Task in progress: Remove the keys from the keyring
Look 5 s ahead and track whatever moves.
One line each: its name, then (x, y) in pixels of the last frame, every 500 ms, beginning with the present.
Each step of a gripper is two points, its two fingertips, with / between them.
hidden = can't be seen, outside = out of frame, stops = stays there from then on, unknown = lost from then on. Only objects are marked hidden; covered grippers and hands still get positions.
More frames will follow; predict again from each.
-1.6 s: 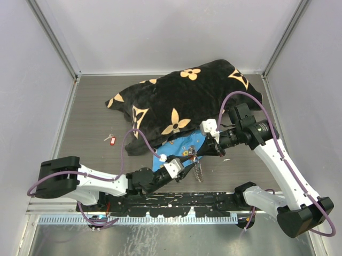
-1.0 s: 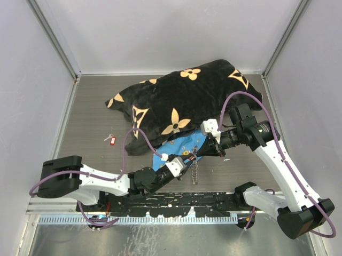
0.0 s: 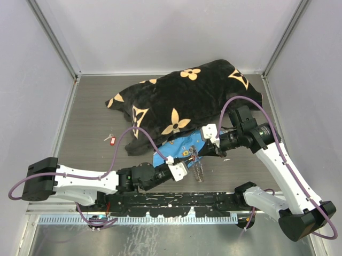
large metal keyring with small rings and tagged keys: (197, 164) (195, 163) (193, 162) (192, 161) (192, 161) (191, 162) (191, 164) (191, 167) stops
robot's left gripper: (192, 157)/(193, 158) (192, 157)/(193, 157) (192, 156)/(193, 157) (190, 156)/(190, 157) (188, 156)/(188, 156) (188, 156)/(188, 157) (181, 159)/(184, 164) (178, 153)/(181, 162) (187, 160)/(188, 168) (190, 160)/(191, 165) (191, 162)/(191, 164)
robot's right gripper: (199, 154)/(199, 154) (198, 155)/(198, 155) (196, 152)/(196, 152) (195, 151)/(195, 151) (194, 149)/(194, 149) (194, 150)/(194, 150) (193, 151)/(193, 151) (193, 160)/(193, 160) stops

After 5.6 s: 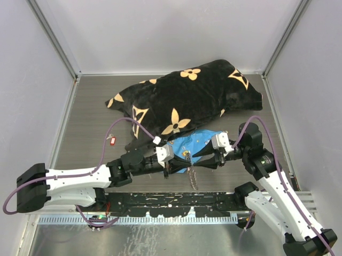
large metal keyring with small rings and tagged keys: (191, 170) (185, 164) (188, 164) (191, 163) (193, 163) (195, 165) (195, 163) (196, 161) stops
robot's left gripper: (190, 163)/(191, 163) (185, 155)/(185, 155) (184, 152)/(184, 152) (190, 155)/(190, 156) (193, 155)/(193, 155) (193, 155)/(194, 156) (187, 149)/(192, 158) (186, 142)/(191, 150) (193, 144)/(196, 148) (193, 148)/(195, 151) (195, 152)/(196, 153)
robot's right gripper: (193, 163)/(192, 156) (200, 159)/(199, 142) (200, 160)/(198, 143) (196, 156)/(195, 146) (195, 155)/(194, 151) (194, 154)/(194, 154) (197, 152)/(197, 152) (199, 151)/(199, 151) stops

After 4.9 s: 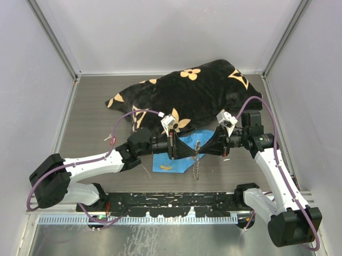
robot's left gripper: (195, 152)/(196, 153) (195, 152)/(196, 153) (194, 150)/(195, 152) (195, 150)/(195, 150) (195, 150)/(195, 150) (195, 148)/(195, 148) (187, 143)/(190, 148) (193, 143)/(194, 147) (196, 145)/(197, 147) (198, 147)/(198, 147) (193, 150)/(193, 150)
robot's right gripper: (199, 150)/(199, 150) (199, 150)/(199, 150) (199, 150)/(199, 150) (199, 150)/(199, 150) (199, 149)/(199, 149) (198, 144)/(198, 144) (198, 144)/(198, 144) (199, 146)/(199, 146) (199, 146)/(199, 146) (199, 147)/(199, 147) (200, 150)/(200, 142)

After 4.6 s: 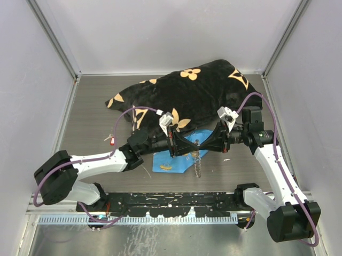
large metal keyring with small rings and tagged keys: (197, 158) (193, 160) (190, 162) (187, 166) (188, 165) (190, 164) (191, 163) (193, 163) (195, 162) (197, 162) (197, 158)
robot's left gripper: (198, 147)/(198, 147) (192, 150)/(192, 151) (188, 152)/(188, 152) (188, 154)/(188, 154) (190, 152)/(190, 153) (191, 153)/(191, 153) (180, 147)/(185, 155) (179, 146)/(182, 153) (189, 149)/(192, 159) (193, 150)/(196, 159) (194, 152)/(195, 156)
robot's right gripper: (199, 147)/(199, 147) (201, 150)/(200, 139) (197, 153)/(195, 141) (195, 153)/(193, 145) (192, 154)/(191, 150) (191, 152)/(191, 152) (193, 153)/(193, 153) (198, 148)/(198, 148) stops

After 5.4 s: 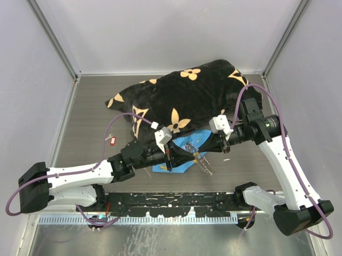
large metal keyring with small rings and tagged keys: (199, 158) (198, 161) (195, 162) (191, 163) (196, 162) stops
robot's left gripper: (194, 155)/(194, 156) (193, 157)/(193, 157) (195, 159)/(196, 159) (185, 156)/(187, 161) (185, 150)/(187, 156) (192, 150)/(193, 153) (193, 150)/(194, 153) (194, 152)/(195, 154) (195, 151)/(196, 154) stops

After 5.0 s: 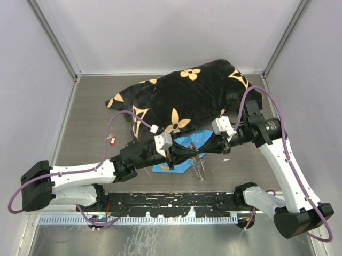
robot's left gripper: (197, 151)/(197, 152) (193, 153)/(194, 154) (193, 153)/(193, 153) (191, 152)/(191, 152) (192, 153)/(192, 154) (194, 152)/(194, 153) (195, 152)/(195, 153) (186, 146)/(187, 151) (192, 146)/(193, 151) (193, 148)/(194, 151) (194, 149)/(195, 151)

